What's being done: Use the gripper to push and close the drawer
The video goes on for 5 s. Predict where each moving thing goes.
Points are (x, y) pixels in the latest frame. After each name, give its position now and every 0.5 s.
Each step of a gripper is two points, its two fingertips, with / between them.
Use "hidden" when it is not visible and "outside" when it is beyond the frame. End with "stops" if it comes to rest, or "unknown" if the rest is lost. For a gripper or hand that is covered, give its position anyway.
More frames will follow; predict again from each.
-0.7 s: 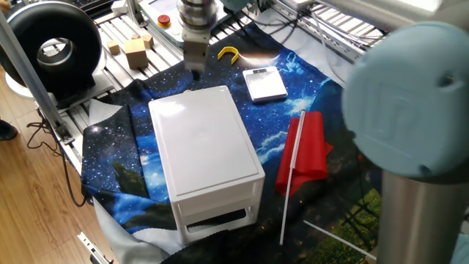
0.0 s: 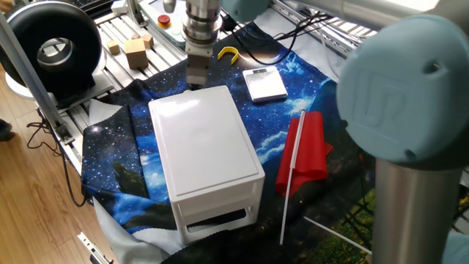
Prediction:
gripper: (193, 81)/(193, 79) (201, 88)/(201, 87) (197, 94)/(197, 92) (197, 100)/(196, 99) (202, 107)/(201, 106) (205, 110)/(204, 109) (205, 111)/(204, 109) (197, 88)/(197, 87) (195, 42)/(195, 40) (198, 16)/(200, 15) (191, 18)/(193, 17)

